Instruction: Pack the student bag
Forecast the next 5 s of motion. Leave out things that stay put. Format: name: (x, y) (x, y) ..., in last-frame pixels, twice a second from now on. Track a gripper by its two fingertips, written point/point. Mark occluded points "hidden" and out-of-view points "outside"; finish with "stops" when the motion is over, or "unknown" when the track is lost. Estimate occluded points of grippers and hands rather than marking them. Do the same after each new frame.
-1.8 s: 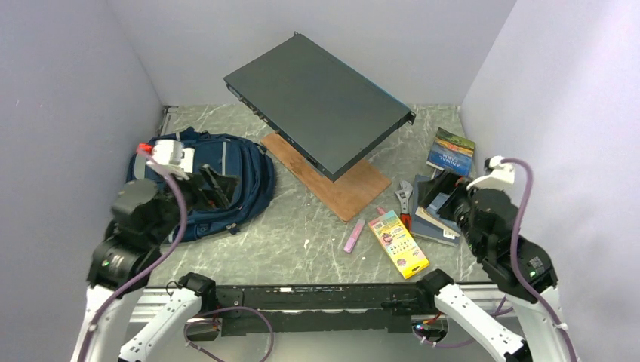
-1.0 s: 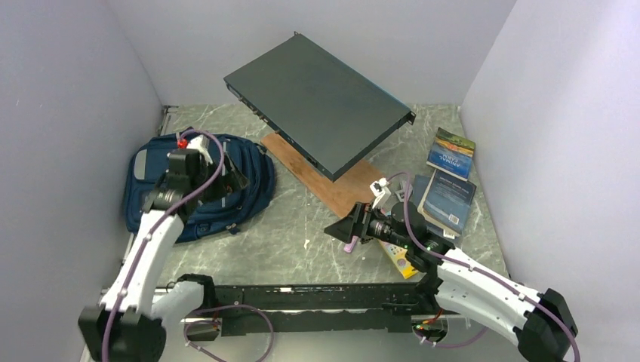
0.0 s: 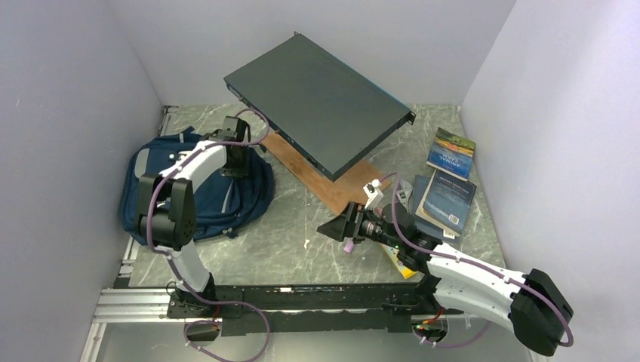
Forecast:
navy blue backpack: (196, 187) (213, 201) (225, 208) (225, 210) (225, 212) (225, 213) (224, 215) (225, 215) (219, 212) stops
robot's left gripper: (239, 179)/(239, 179) (241, 193)/(241, 193) (240, 202)/(240, 202) (227, 205)/(227, 205) (221, 202)/(221, 202) (223, 199)/(223, 199) (215, 197)/(243, 198) (249, 198)/(249, 198) (229, 191)/(230, 191) (226, 193)/(226, 193) (225, 194)/(225, 194)
robot's right gripper: (318, 228)/(332, 229) (294, 253)/(309, 248) (273, 241)/(296, 235) (255, 228)/(282, 225) (257, 231)/(284, 224) (265, 231)/(274, 227) (262, 219)/(263, 218) (264, 218)/(265, 217) (253, 282)/(271, 259) (231, 289)/(239, 278) (221, 286)/(228, 277)

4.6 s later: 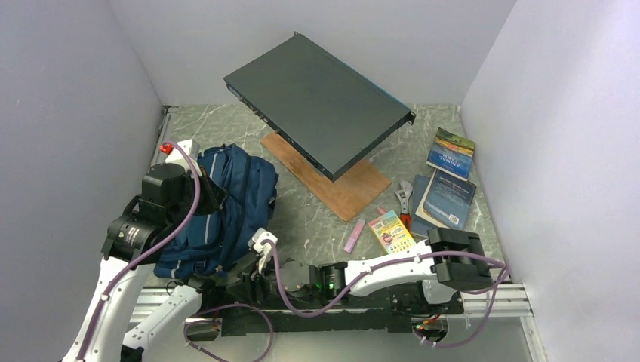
navy blue backpack: (215, 212) (216, 212) (217, 213) (216, 215) (226, 212) (231, 219) (233, 219) (234, 220) (235, 219) (231, 215) (225, 213)
robot's left gripper: (225, 194)/(225, 194) (225, 194)/(225, 194) (225, 194)/(226, 194) (228, 201)/(228, 201) (236, 207)/(237, 208) (200, 198)/(230, 203) (228, 243)/(245, 247) (241, 251)/(254, 255) (255, 252)/(266, 256) (248, 249)/(248, 249) (224, 244)/(224, 244)
robot's right gripper: (227, 287)/(235, 276) (217, 282)/(224, 274) (217, 274)/(218, 273) (228, 266)/(228, 266) (244, 259)/(244, 259) (251, 259)/(251, 259) (248, 259)/(248, 259) (258, 258)/(258, 258) (268, 250)/(268, 250) (274, 240)/(274, 240) (287, 223)/(287, 223)

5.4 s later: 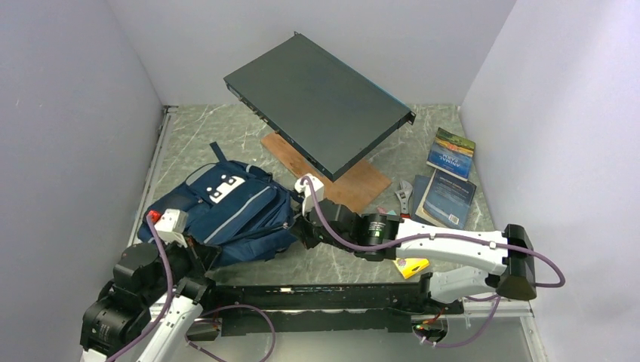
navy blue backpack: (219, 215) (244, 229) (243, 230) (241, 229) (239, 227) (233, 227) (229, 228) (231, 228) (234, 230) (239, 234) (243, 235)
robot's left gripper: (218, 247)/(218, 247) (220, 244)/(240, 249) (251, 232)/(265, 237) (283, 251)/(291, 255) (281, 244)/(281, 244) (270, 248)/(270, 248) (267, 248)/(267, 248) (266, 249)/(266, 249) (261, 251)/(261, 251) (248, 247)/(248, 247) (251, 245)/(251, 245)
robot's right gripper: (294, 227)/(294, 227) (305, 244)/(305, 244) (302, 247)/(302, 247) (305, 243)/(305, 243) (309, 235)/(314, 234) (298, 262)/(309, 243) (286, 250)/(300, 233) (279, 254)/(290, 240) (285, 241)/(285, 241) (299, 242)/(299, 242) (303, 229)/(303, 229)

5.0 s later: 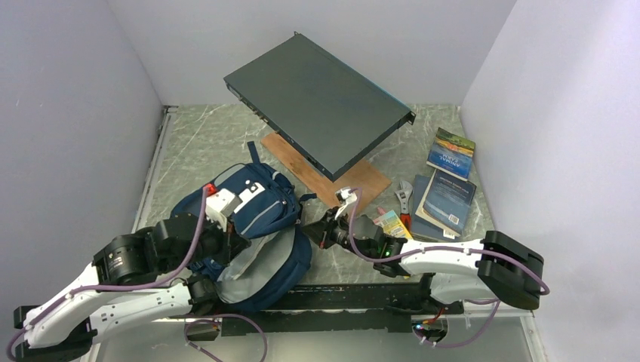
navy blue backpack: (243, 235) (248, 235) (253, 235) (256, 234) (257, 231) (227, 208) (213, 199) stops
robot's left gripper: (250, 242)/(250, 242) (260, 238)/(260, 238) (267, 240)/(267, 240) (281, 234)/(281, 234) (279, 236)/(279, 236) (243, 208)/(243, 208) (239, 211)/(239, 211) (242, 212)/(242, 212) (246, 214)/(246, 214) stops
robot's right gripper: (303, 227)/(303, 227) (300, 224)/(300, 224) (304, 216)/(304, 216) (305, 203)/(305, 203) (321, 209)/(330, 208) (348, 215)/(364, 214) (386, 199)/(408, 208) (421, 157)/(430, 182) (426, 140)/(422, 166) (431, 151)/(426, 175) (435, 156)/(431, 168)

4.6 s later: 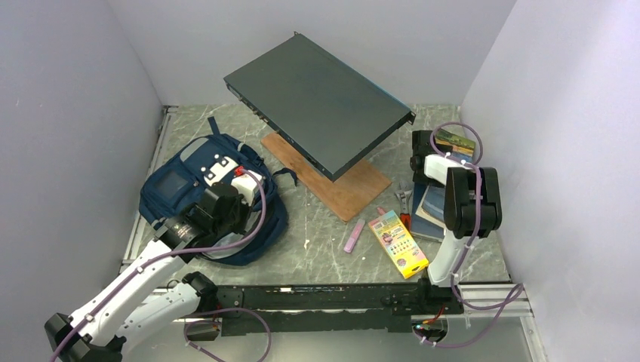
Animal Farm book: (451, 153) (459, 154) (462, 156) (433, 163) (373, 194) (323, 235) (292, 253) (276, 250) (272, 239) (273, 238) (282, 236)
robot's left gripper: (249, 216)/(249, 216) (248, 215)/(248, 215) (246, 214)/(246, 214) (244, 212)/(244, 212) (243, 210)/(243, 210) (243, 203)/(243, 203) (244, 202)/(244, 202) (240, 206)/(240, 206) (242, 212)/(242, 212) (244, 211)/(244, 211) (244, 206)/(244, 206)
robot's right gripper: (430, 151)/(425, 174) (438, 161)/(438, 163) (449, 156)/(449, 157) (430, 172)/(431, 173) (375, 214)/(376, 214) (341, 248)/(341, 249) (304, 268)/(304, 268) (298, 254)/(298, 254) (298, 248)/(299, 248) (298, 249)/(299, 249) (310, 249)/(311, 250)

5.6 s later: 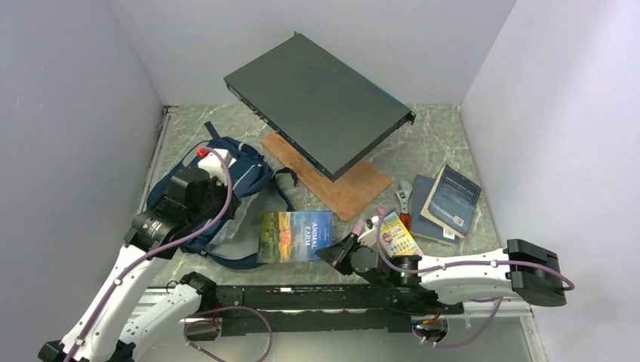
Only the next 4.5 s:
navy blue backpack: (217, 201) (218, 202) (218, 203) (218, 204) (219, 206) (225, 209) (236, 214) (238, 215) (238, 218) (238, 221)
Animal Farm book: (295, 237) (274, 214) (264, 225) (263, 230) (266, 232) (271, 230) (278, 223) (269, 219) hidden hidden
robot's left gripper: (239, 202)/(239, 202) (249, 211)/(249, 211) (248, 213)/(248, 213) (247, 214)/(247, 214) (257, 217)/(257, 217) (264, 219)/(264, 219) (257, 207)/(257, 207) (265, 211)/(265, 211) (264, 212)/(264, 212) (269, 218)/(269, 218)
robot's right gripper: (317, 251)/(318, 251) (286, 229)/(287, 229) (270, 258)/(285, 252) (287, 242)/(300, 240) (289, 226)/(297, 228) (294, 229)/(294, 229) (298, 221)/(298, 221) (285, 215)/(285, 215) (271, 207)/(271, 207) (262, 219)/(263, 220)

